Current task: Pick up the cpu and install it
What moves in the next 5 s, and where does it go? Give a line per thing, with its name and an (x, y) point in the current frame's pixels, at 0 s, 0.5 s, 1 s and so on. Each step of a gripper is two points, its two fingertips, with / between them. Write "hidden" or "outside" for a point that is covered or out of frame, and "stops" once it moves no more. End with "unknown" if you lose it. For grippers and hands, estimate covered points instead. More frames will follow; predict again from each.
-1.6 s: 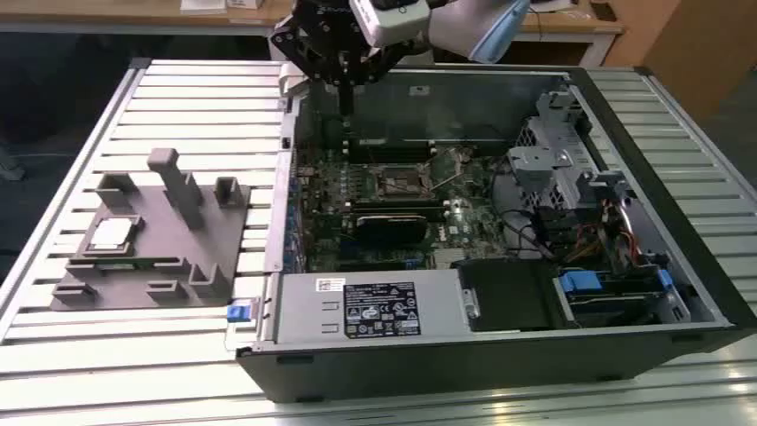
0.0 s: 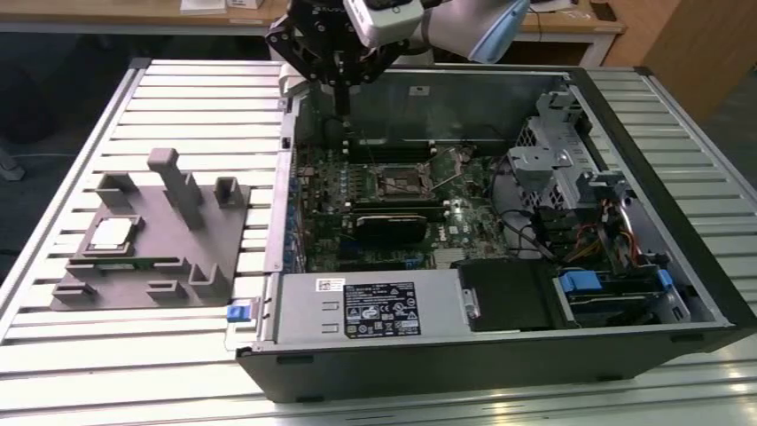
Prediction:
gripper: (344, 129)/(343, 129) (343, 130)/(341, 130) (341, 130)/(339, 130) (339, 130)/(337, 130) (337, 130)/(335, 130) (335, 130)/(334, 130) (333, 130)/(332, 130) (332, 131)/(330, 131) stops

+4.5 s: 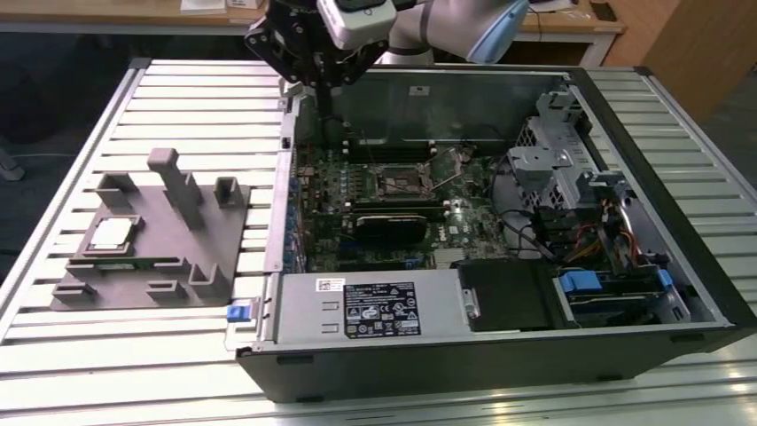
gripper: (328, 131)/(327, 131) (327, 131)/(325, 131) (325, 131)/(323, 131) (323, 132)/(321, 131) (321, 132)/(319, 132) (319, 132)/(317, 132) (316, 132)/(314, 132) (313, 132)/(311, 132) (309, 133)/(307, 133) (305, 133)/(304, 133) (302, 133)/(300, 133)

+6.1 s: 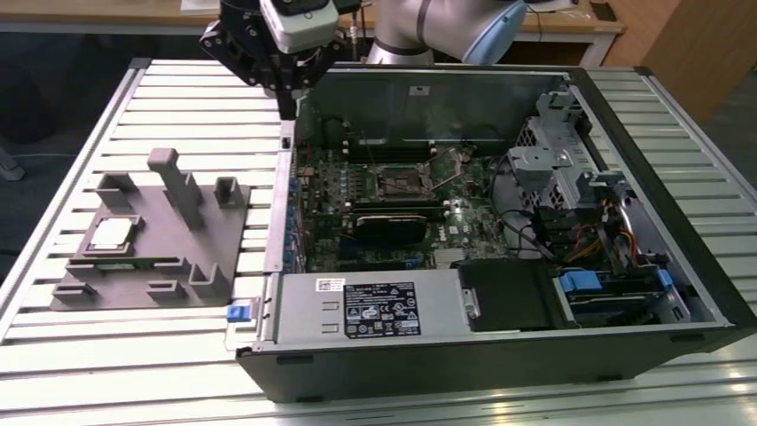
gripper: (294, 134)/(292, 134) (290, 134)/(289, 134) (287, 134)/(286, 134) (284, 135)/(282, 134) (280, 135)/(279, 135) (276, 135)/(274, 135) (271, 135)/(269, 135) (265, 136)/(263, 136) (258, 136)/(257, 136) (252, 137)/(250, 137) (246, 137)/(245, 137)

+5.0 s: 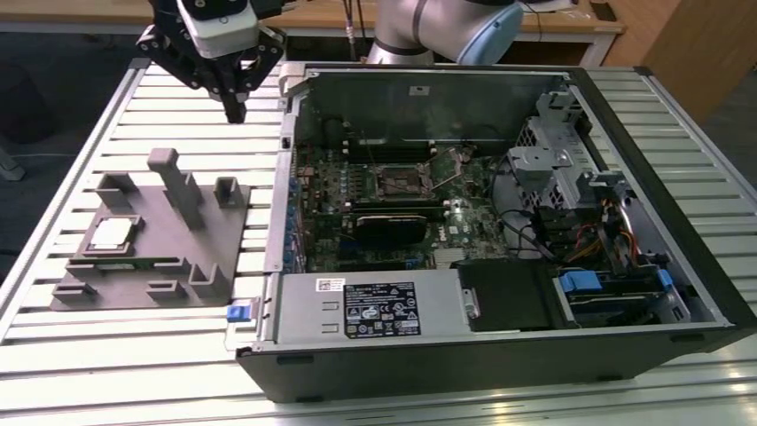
gripper: (246, 137)/(245, 137) (241, 138)/(240, 138) (238, 138)/(236, 138) (233, 139)/(231, 139) (228, 139)/(227, 139) (223, 140)/(222, 140) (219, 141)/(217, 141) (214, 141)/(212, 141) (209, 142)/(207, 142) (205, 142)/(203, 142) (200, 143)/(199, 143)

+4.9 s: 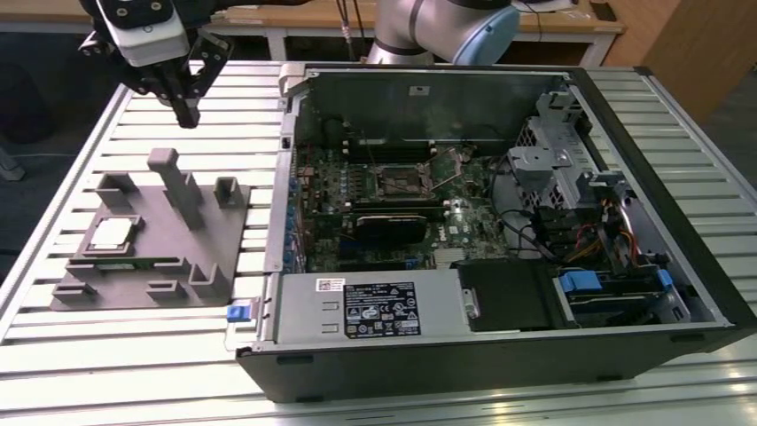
gripper: (201, 143)/(199, 142) (197, 143)/(195, 143) (192, 143)/(191, 143) (188, 144)/(187, 144) (184, 144)/(182, 144) (179, 145)/(178, 145) (175, 145)/(174, 145) (171, 146)/(169, 146) (166, 146)/(165, 146) (162, 147)/(160, 147) (155, 147)/(154, 147)

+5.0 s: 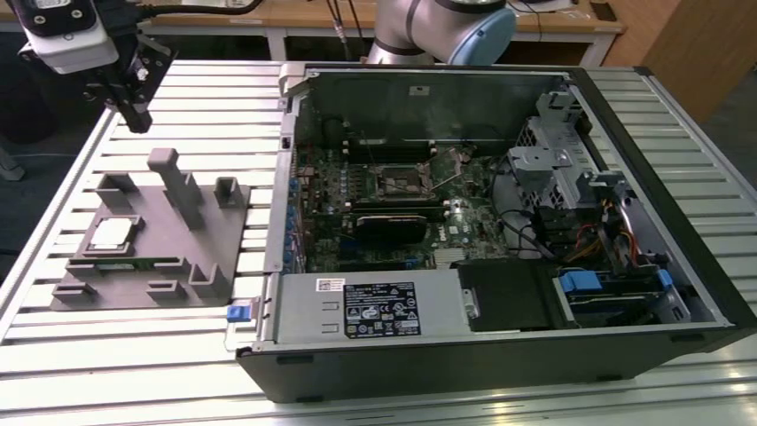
gripper: (155, 147)/(154, 147) (151, 148)/(149, 148) (146, 148)/(145, 148) (142, 149)/(141, 149) (141, 149)/(139, 149) (141, 149)/(139, 149) (139, 149)/(137, 149) (131, 149)/(130, 149) (119, 152)/(117, 152) (105, 155)/(103, 155) (85, 157)/(83, 157)

